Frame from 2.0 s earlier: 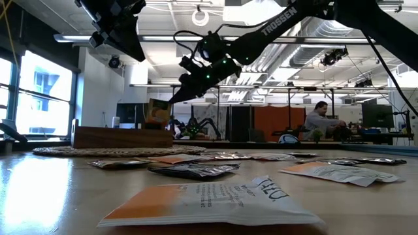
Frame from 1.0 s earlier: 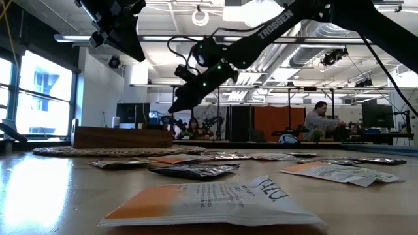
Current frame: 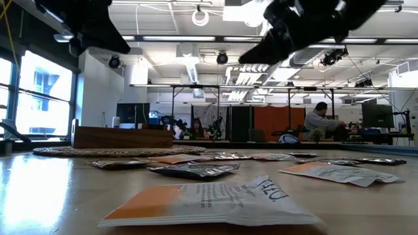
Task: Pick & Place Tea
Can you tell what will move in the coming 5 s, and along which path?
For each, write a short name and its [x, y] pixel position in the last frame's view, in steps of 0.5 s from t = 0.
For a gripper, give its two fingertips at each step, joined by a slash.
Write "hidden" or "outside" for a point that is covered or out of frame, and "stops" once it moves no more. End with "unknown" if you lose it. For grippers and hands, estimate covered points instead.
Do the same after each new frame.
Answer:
yellow and red tea packet: [120, 163] [120, 163] [120, 163] [113, 159] [129, 160] [148, 163] [148, 164] [152, 164] [175, 163] [199, 161] [199, 161]
black foil tea packet: [195, 170] [195, 170] [195, 170] [195, 170] [195, 170] [197, 170] [198, 170] [198, 170] [217, 172] stops
robot's left gripper: [131, 51]/[131, 50] [145, 83]/[146, 79] [156, 126]/[145, 122] [147, 164]/[130, 164] [151, 182]/[145, 183] [178, 154]/[185, 142] [172, 124]/[171, 117] [169, 173]/[163, 172] [177, 177]/[184, 175] [201, 164]/[214, 160] [202, 164]/[215, 159]
robot's right gripper: [241, 60]/[240, 62] [254, 80]/[251, 82] [253, 78]/[251, 80] [253, 78]/[251, 81] [254, 79]/[252, 82] [254, 79]/[252, 82] [259, 78]/[253, 83] [256, 83]/[248, 88] [247, 96]/[240, 99] [241, 127]/[237, 128] [255, 136]/[240, 130]

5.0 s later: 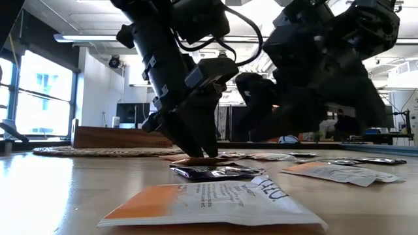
yellow and red tea packet: [199, 161] [206, 163] [206, 163] [208, 162] [218, 162] [237, 162] [253, 159] [256, 157] [263, 158] [265, 160] [266, 160]
robot's left gripper: [202, 164]/[215, 159] [218, 158]/[232, 149] [233, 131]/[240, 123] [228, 141]/[228, 134] [221, 171]/[220, 168] [235, 165]/[248, 159] [247, 155]/[260, 149] [233, 153]/[246, 147] [240, 157]/[254, 151] [248, 160]/[258, 155] [249, 159]/[250, 159]
robot's right gripper: [255, 136]/[240, 130] [260, 156]/[245, 146] [258, 155]/[244, 145] [278, 140]/[266, 134] [287, 112]/[286, 112] [277, 111]/[277, 111] [272, 150]/[272, 150] [278, 158]/[277, 158] [273, 157]/[273, 157] [271, 154]/[271, 154] [269, 145]/[269, 145]

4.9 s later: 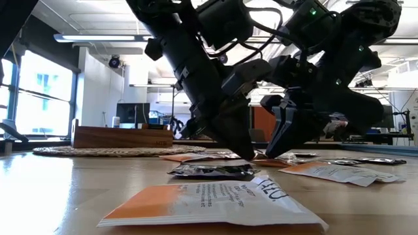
yellow and red tea packet: [266, 161] [264, 159] [263, 157] [270, 154] [277, 152] [281, 153] [277, 151] [270, 148] [263, 143] [218, 95] [176, 73]
robot's left gripper: [251, 159]/[252, 158] [244, 158]/[244, 158] [244, 158]/[244, 158] [245, 155]/[245, 155] [260, 144]/[260, 144] [260, 143]/[262, 143] [259, 145]/[271, 140] [270, 138]/[277, 133] [270, 135]/[271, 135] [230, 83]/[230, 83] [158, 34]/[158, 34]
robot's right gripper: [271, 153]/[271, 153] [275, 112]/[274, 112] [282, 143]/[278, 145] [281, 137]/[280, 146] [281, 137]/[280, 146] [281, 141]/[281, 142] [280, 140]/[280, 140] [270, 125]/[270, 125] [271, 107]/[268, 109] [279, 55]/[276, 59] [288, 44]/[284, 49]

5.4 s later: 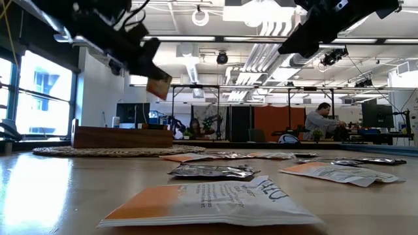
yellow and red tea packet: [159, 86] [155, 110] [154, 126] [156, 127] stops
robot's left gripper: [163, 78]/[163, 78] [156, 105]/[156, 105] [158, 121]/[158, 122] [164, 115]/[169, 115] [161, 118]/[168, 118] [168, 114]/[168, 114] [167, 117]/[167, 117] [166, 119]/[169, 119] [169, 107]/[175, 107] [163, 118]/[164, 118] [169, 118]/[169, 118]

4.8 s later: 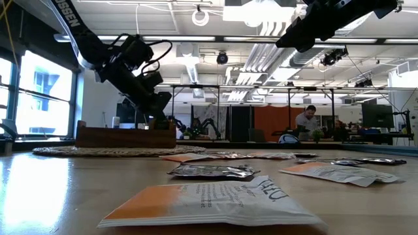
robot's left gripper: [166, 118]/[166, 118] [165, 124]/[166, 124] [160, 119]/[165, 122] [163, 87]/[171, 88] [180, 41]/[186, 38] outside outside [148, 1]/outside [148, 1]/outside [147, 4]/[150, 1] [145, 7]/[148, 4]
robot's right gripper: [282, 40]/[277, 44] [286, 46]/[281, 50] [286, 46]/[281, 50] [286, 45]/[281, 50] [253, 68]/[251, 68] [189, 87]/[189, 85] [164, 103]/[164, 102] [161, 112]/[161, 110] [162, 111]/[162, 111] [156, 112]/[156, 112] [161, 95]/[161, 95]

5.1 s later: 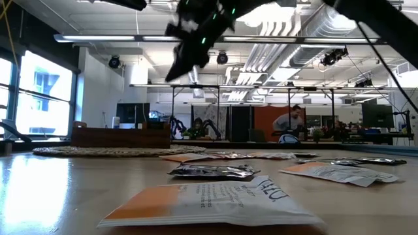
shiny red-edged tea packet: [232, 156] [232, 156] [232, 156] [232, 156] [232, 156] [235, 155] [242, 155] [243, 155] [246, 155] [243, 155] [237, 154]
robot's left gripper: [145, 8]/[148, 5] [142, 3]/outside outside stops
robot's right gripper: [168, 78]/[168, 78] [220, 35]/[220, 36] [238, 77]/[238, 77] [236, 129]/[237, 129] [234, 150]/[236, 151] [236, 151]/[237, 152] [234, 150]/[234, 149] [233, 148]/[233, 148] [241, 155]/[240, 154] [239, 159]/[239, 157] [243, 169]/[243, 169]

